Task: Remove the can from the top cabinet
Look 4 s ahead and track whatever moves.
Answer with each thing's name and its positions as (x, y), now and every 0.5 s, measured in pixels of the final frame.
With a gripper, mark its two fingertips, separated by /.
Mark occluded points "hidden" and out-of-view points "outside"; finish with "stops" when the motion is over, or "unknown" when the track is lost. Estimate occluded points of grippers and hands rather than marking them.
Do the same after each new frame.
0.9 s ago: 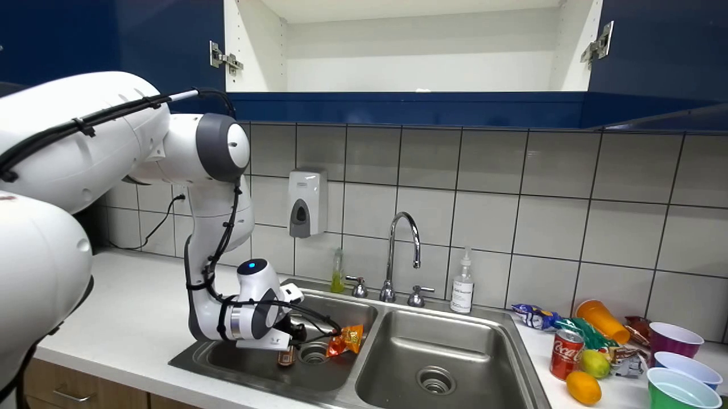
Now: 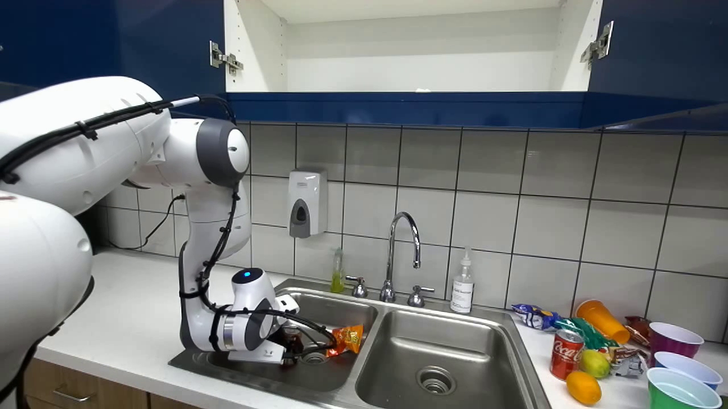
gripper: (294, 359)/(266, 360) (293, 359)/(264, 359) (290, 350)/(262, 350) (287, 347)/(259, 347) (289, 335)/(261, 336) (288, 327)/(259, 328) stops

